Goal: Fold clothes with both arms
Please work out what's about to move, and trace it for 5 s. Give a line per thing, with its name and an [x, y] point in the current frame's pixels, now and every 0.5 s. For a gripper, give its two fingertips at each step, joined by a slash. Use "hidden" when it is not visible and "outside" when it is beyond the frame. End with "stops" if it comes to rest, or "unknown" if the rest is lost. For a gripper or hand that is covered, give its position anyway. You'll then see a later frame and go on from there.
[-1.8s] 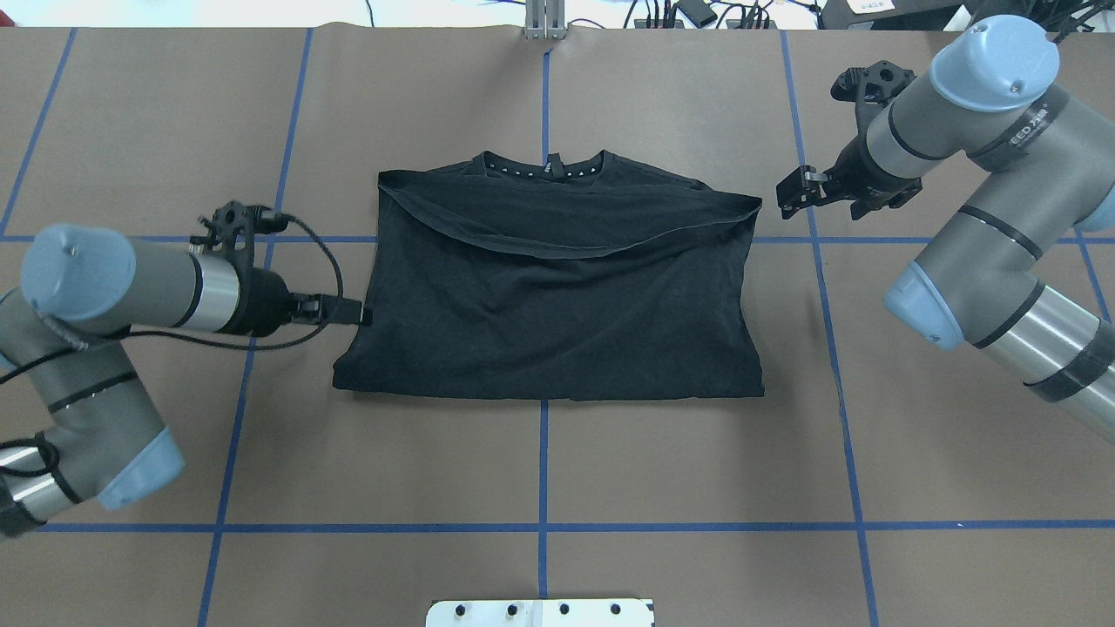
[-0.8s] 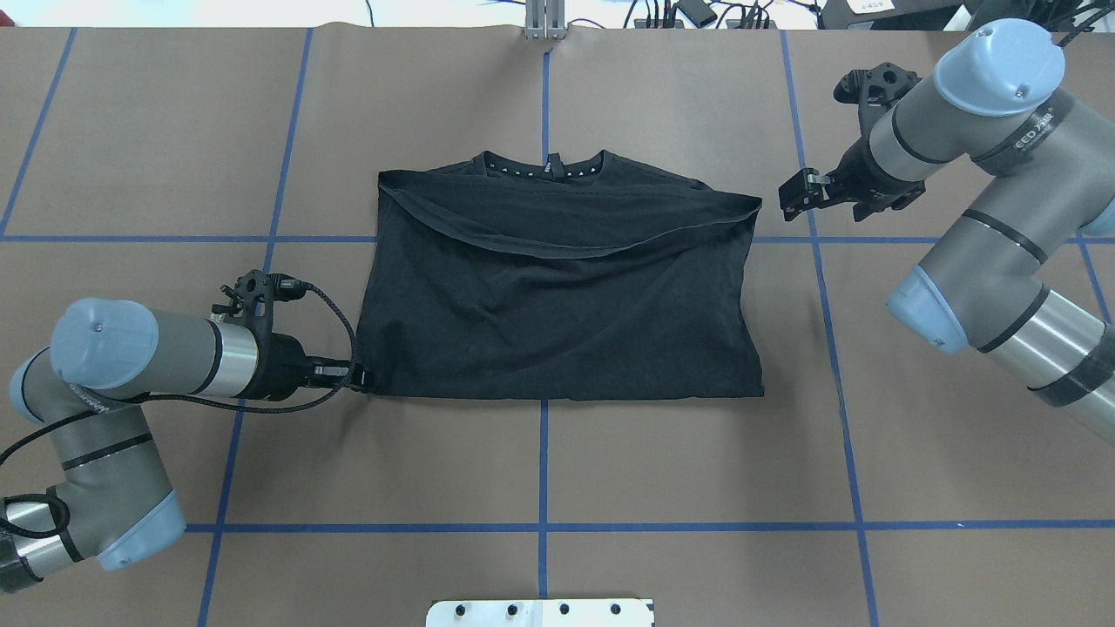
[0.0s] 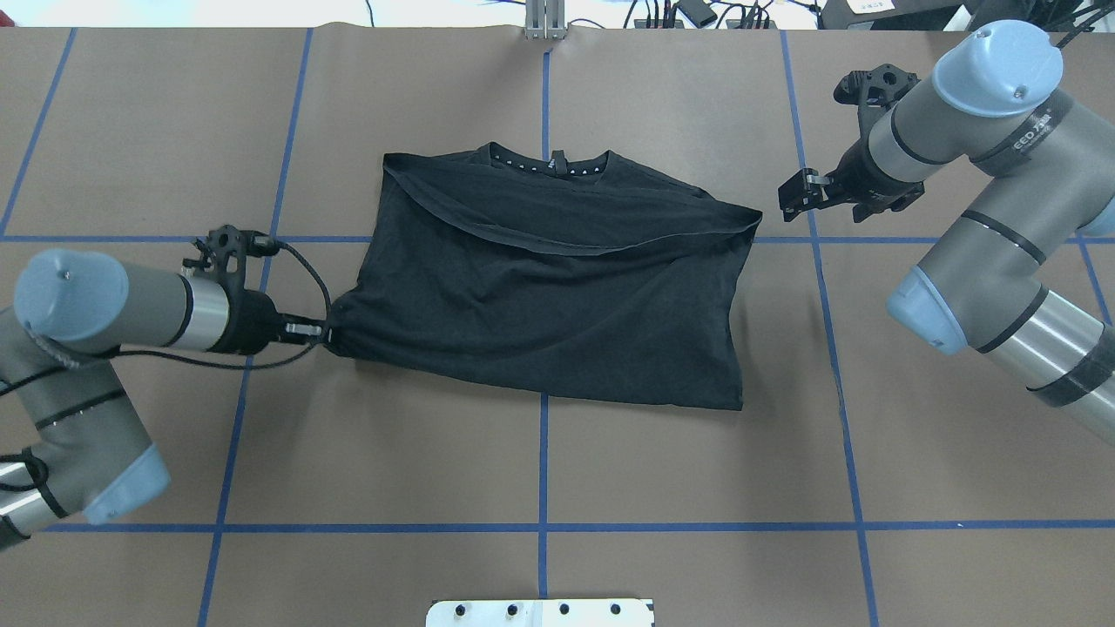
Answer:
black T-shirt: [556, 282] [511, 254] [494, 238] [479, 223] [470, 214] [470, 214] [470, 214] [470, 214] [470, 214] [470, 214] [474, 239]
robot's left gripper: [340, 336]/[341, 336] [300, 206]/[302, 206] [307, 108]/[309, 108] [308, 68]/[321, 73] [268, 49]/[315, 69] [258, 59]/[305, 80] stops
robot's right gripper: [787, 217]/[851, 217] [787, 217]/[850, 218] [784, 216]/[848, 217] [780, 214]/[843, 215] [728, 186]/[791, 195] [648, 173]/[705, 192] [605, 208]/[658, 227] [593, 233]/[641, 250] [594, 251]/[634, 264] [603, 256]/[624, 263] [613, 260]/[616, 261]

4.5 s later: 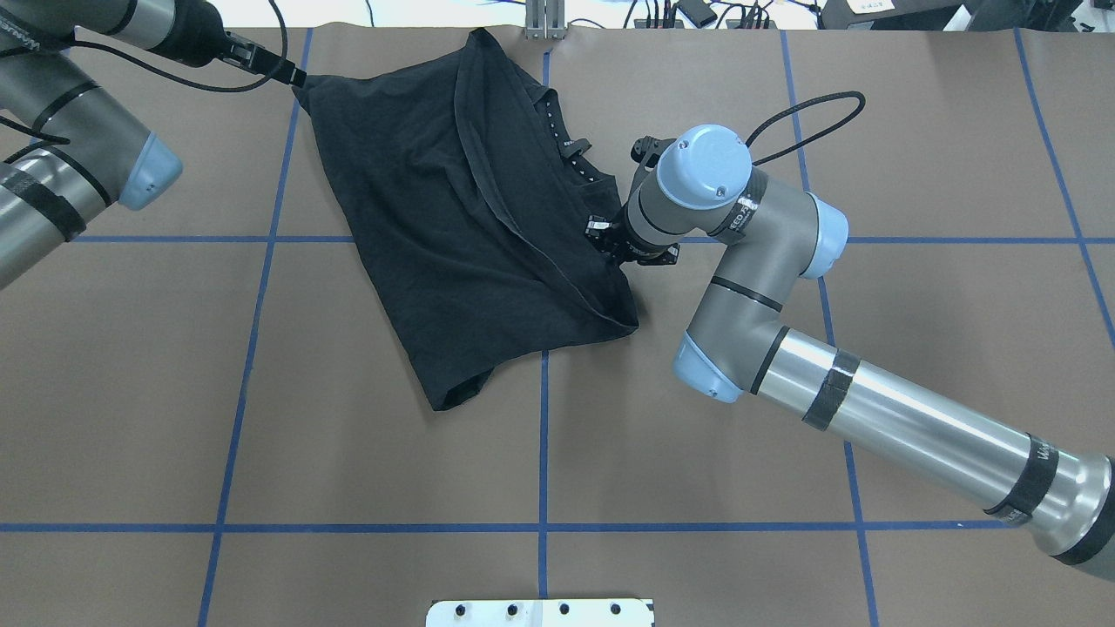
black T-shirt: [470, 214] [474, 241] [478, 267] [485, 294] [500, 320] [510, 338] stops
robot's left gripper: [258, 59]/[304, 80] [257, 60]/[304, 80] [255, 65]/[302, 85] [261, 89]/[307, 106] [264, 101]/[309, 118] [275, 117]/[320, 134] [279, 127]/[324, 144] stops
robot's right gripper: [606, 257]/[621, 262] [614, 261]/[616, 262] [597, 310]/[600, 311] [583, 407]/[586, 408] [621, 439]/[624, 439] [603, 427]/[641, 432] [531, 436]/[601, 438] [538, 450]/[559, 449] [542, 447]/[566, 446] [543, 450]/[583, 448] [546, 463]/[578, 461]

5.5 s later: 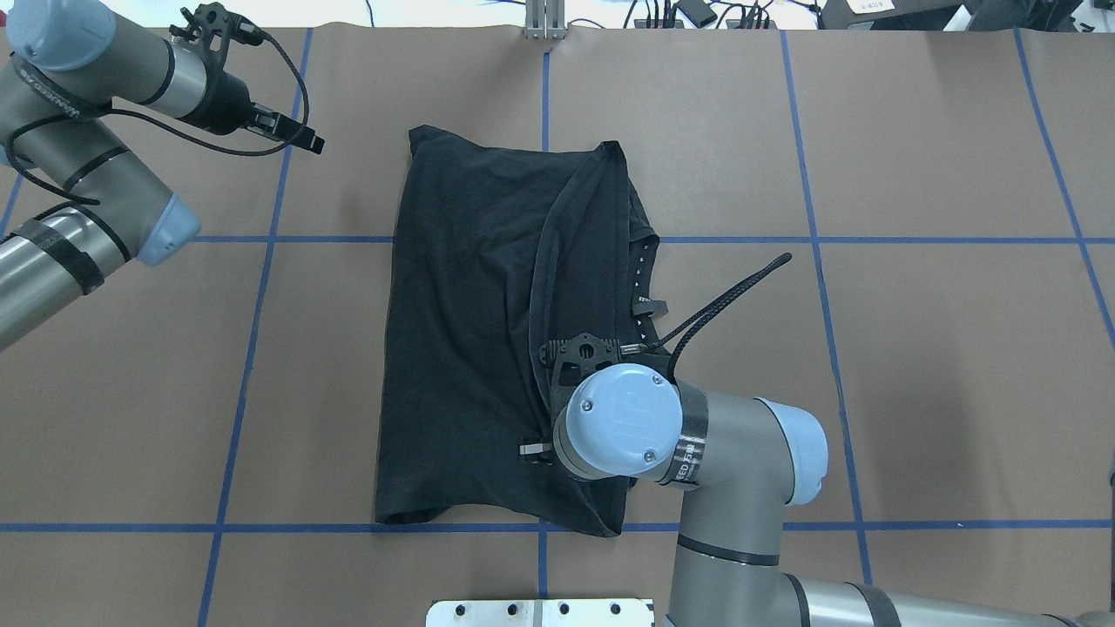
black T-shirt: [510, 338] [515, 339] [534, 348] stops
robot's left gripper: [278, 130]/[322, 148] [278, 130]/[323, 147] [279, 130]/[323, 147] [290, 133]/[337, 145] [333, 232]/[380, 232] [374, 391]/[423, 381] [396, 509]/[444, 484] [400, 531]/[446, 501] [412, 535]/[457, 506] [418, 533]/[458, 508] [436, 528]/[452, 518]
robot's right gripper: [565, 456]/[566, 456] [625, 466]/[626, 466] [667, 475]/[668, 475] [646, 456]/[685, 455] [650, 392]/[720, 401] [683, 388]/[753, 405] stops

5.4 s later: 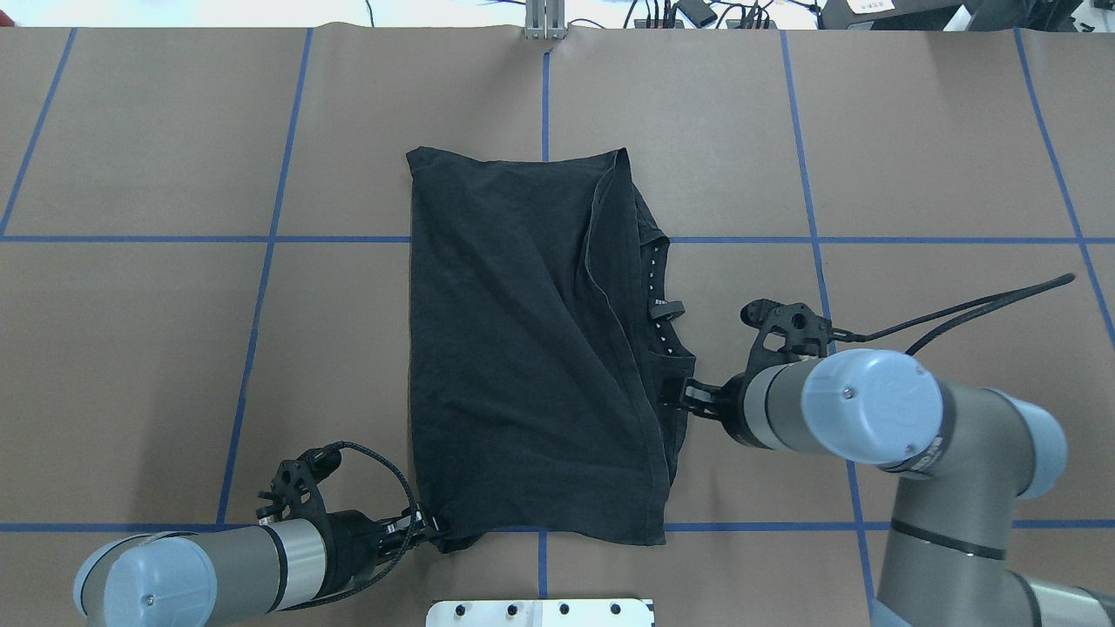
black T-shirt: [538, 350] [538, 350] [538, 350] [538, 350] [538, 350] [539, 360] [541, 376] [542, 388] [545, 374] [548, 359] [552, 342]
robot's left gripper: [446, 526]/[448, 524] [447, 526]/[449, 524] [447, 526]/[449, 525] [447, 527]/[449, 525] [447, 526]/[449, 525] [447, 526]/[450, 525] [451, 530]/[453, 528] [428, 562]/[430, 560] [417, 577]/[420, 575] [457, 461]/[460, 459] [454, 359]/[457, 357]
robot's right gripper: [674, 401]/[741, 421] [635, 433]/[695, 457] [637, 454]/[691, 475] [644, 460]/[682, 474] [660, 465]/[669, 468] [663, 465]/[665, 465] [656, 468]/[658, 468] [678, 512]/[680, 512] [684, 503]/[687, 504] [655, 396]/[657, 397] [666, 321]/[667, 322]

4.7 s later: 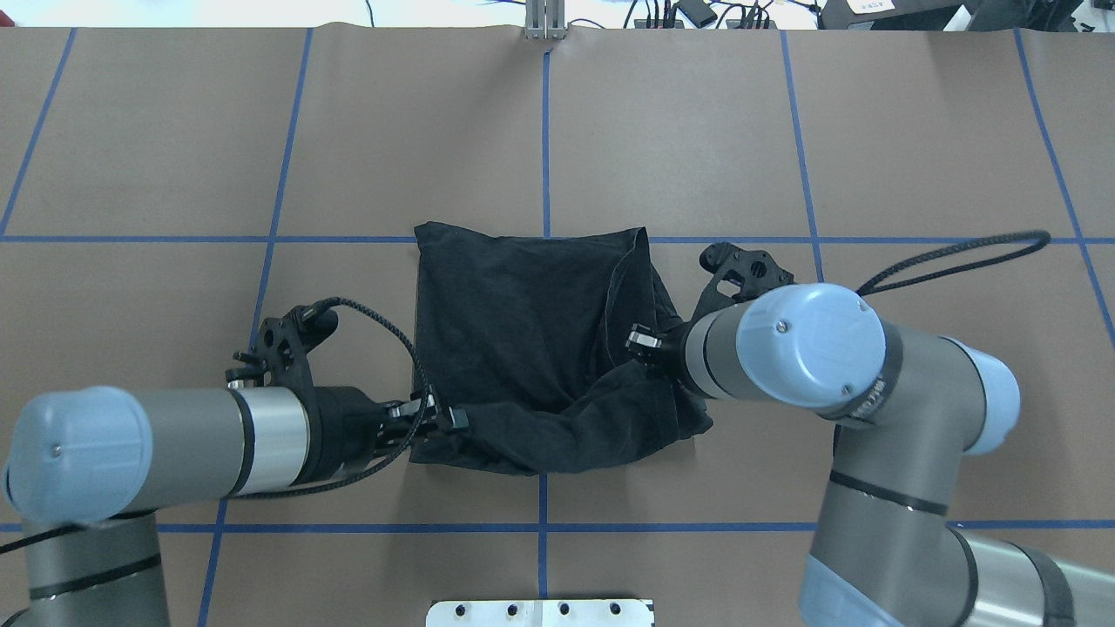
black T-shirt: [549, 354] [554, 336] [553, 322] [548, 309] [546, 299] stops
robot's left gripper: [463, 421]/[466, 419] [449, 330]/[452, 329] [446, 290]/[449, 288] [432, 267]/[435, 266] [421, 264]/[424, 263] [416, 254]/[432, 249] [361, 231]/[417, 225] [350, 225]/[406, 222] stops
robot's right gripper: [655, 365]/[657, 365] [663, 304]/[665, 305] [646, 269]/[647, 270] [633, 237]/[634, 237] [633, 229]/[635, 229] [623, 206]/[638, 212] [571, 207]/[630, 227] [543, 305]/[579, 313] [566, 315]/[566, 315] [566, 287]/[566, 287] [570, 211]/[570, 211]

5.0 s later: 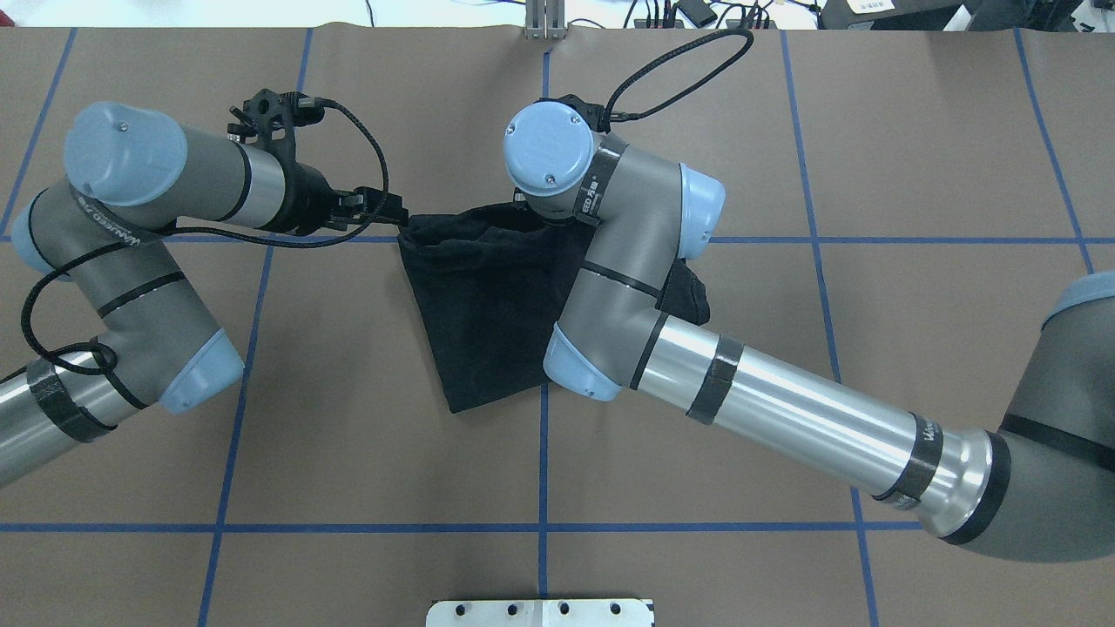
robot's left gripper: [350, 222]/[406, 219] [350, 225]/[406, 221] [334, 226]/[390, 223] [239, 200]/[299, 211] [65, 124]/[132, 157] outside outside outside outside outside outside
robot's right gripper: [568, 218]/[568, 218] [579, 155]/[579, 155] [596, 139]/[596, 139] [689, 168]/[723, 168] [874, 211]/[943, 200] [1098, 237]/outside outside outside stops

